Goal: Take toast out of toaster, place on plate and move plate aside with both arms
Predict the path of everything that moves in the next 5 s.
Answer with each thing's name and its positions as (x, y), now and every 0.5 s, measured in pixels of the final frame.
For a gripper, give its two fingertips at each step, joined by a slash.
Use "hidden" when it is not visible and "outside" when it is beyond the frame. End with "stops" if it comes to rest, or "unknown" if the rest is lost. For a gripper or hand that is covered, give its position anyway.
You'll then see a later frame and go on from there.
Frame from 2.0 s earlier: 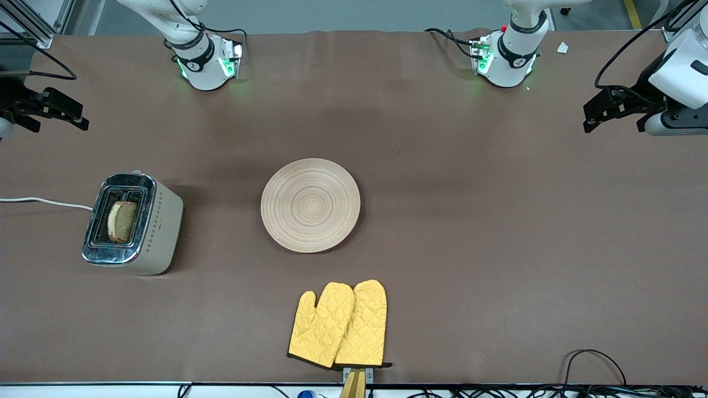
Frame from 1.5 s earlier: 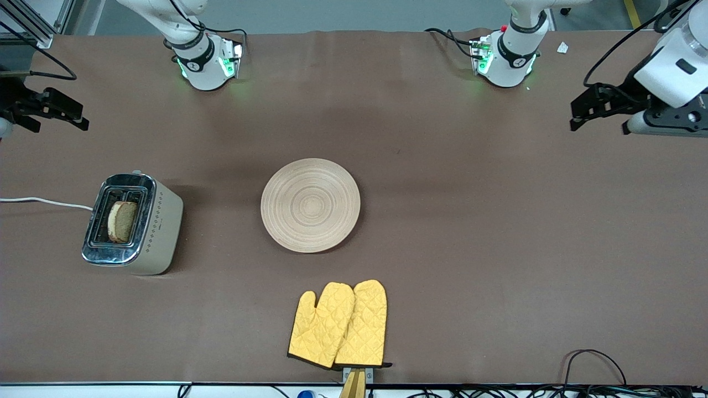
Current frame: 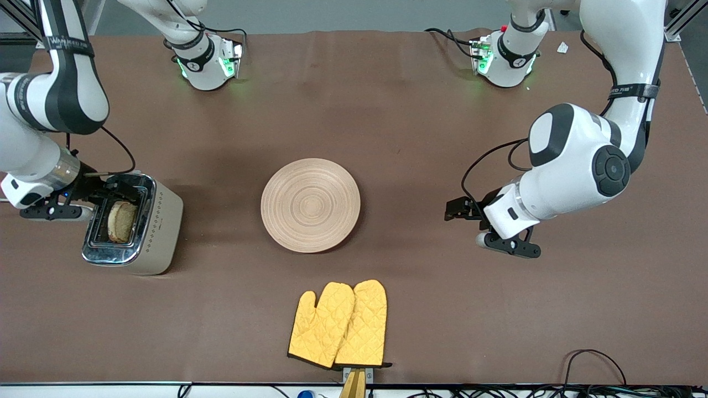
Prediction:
slice of toast: (125, 223) (125, 223) (127, 222) (149, 201) (231, 197) (309, 190) (318, 194) (310, 201) (299, 203) (289, 202) (291, 200)
robot's left gripper: (446, 217)/(478, 226) (446, 218)/(478, 227) (445, 218)/(477, 227) (445, 217)/(477, 226) (449, 219)/(481, 228) (453, 222)/(484, 229) (443, 224)/(470, 230) (428, 226)/(449, 233) (407, 235)/(424, 239) (384, 226)/(397, 232) (374, 219)/(385, 225)
robot's right gripper: (102, 203)/(136, 203) (108, 217)/(131, 217) (116, 217)/(119, 217) (120, 190)/(124, 190) (217, 191)/(221, 191) (305, 180)/(309, 180) (311, 183)/(314, 183) (302, 189)/(305, 189) (284, 195)/(287, 195) (270, 194)/(272, 194) (258, 192)/(275, 190)

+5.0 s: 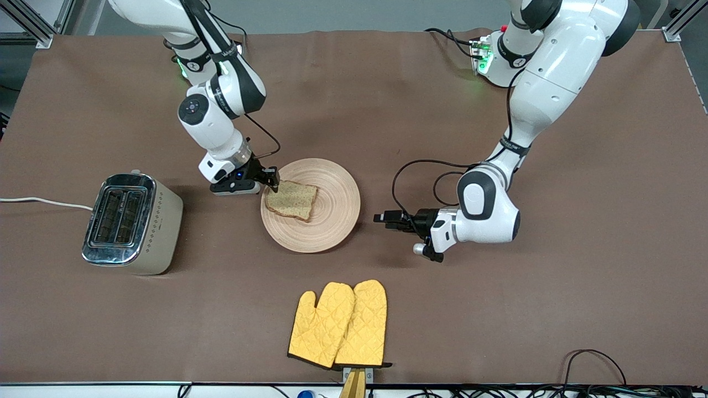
slice of toast: (291, 200) (291, 200) (291, 200) (291, 200) (298, 223) (324, 254) (385, 257) (447, 260) (469, 248) (490, 236) (499, 231)
round wooden plate: (311, 205) (311, 205) (311, 205) (310, 205) (319, 226) (350, 256) (412, 259) (475, 262) (496, 251) (516, 239) (524, 233)
robot's left gripper: (374, 219)/(385, 225) (355, 215)/(364, 220) (348, 209)/(355, 214) (349, 210)/(351, 211) (358, 228)/(360, 229) (394, 253)/(396, 254) (459, 263)/(460, 264) (526, 257)/(526, 258) (562, 245)/(562, 246) (568, 234)/(568, 235) (563, 229)/(563, 230)
robot's right gripper: (258, 192)/(275, 190) (216, 191)/(245, 190) (140, 173)/(175, 173) (71, 158)/(112, 156) (24, 144)/(71, 142) stops

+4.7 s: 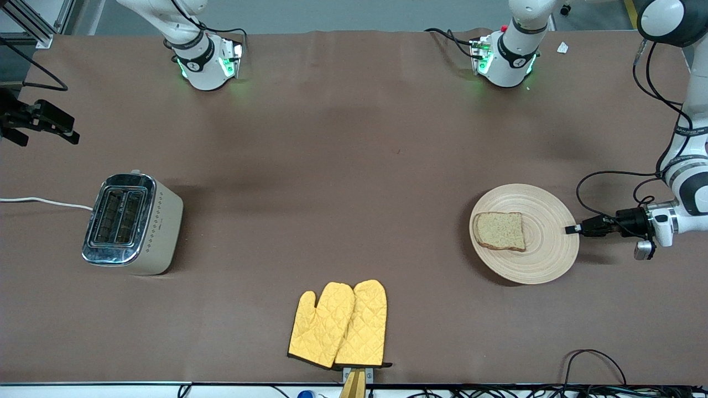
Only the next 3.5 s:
robot's left gripper: (566, 232)/(566, 233) (564, 229)/(565, 232) (598, 232)/(606, 240) (594, 229)/(617, 238) (574, 212)/(614, 220) (569, 192)/(615, 201) (579, 161)/(632, 167) (577, 136)/(629, 142)

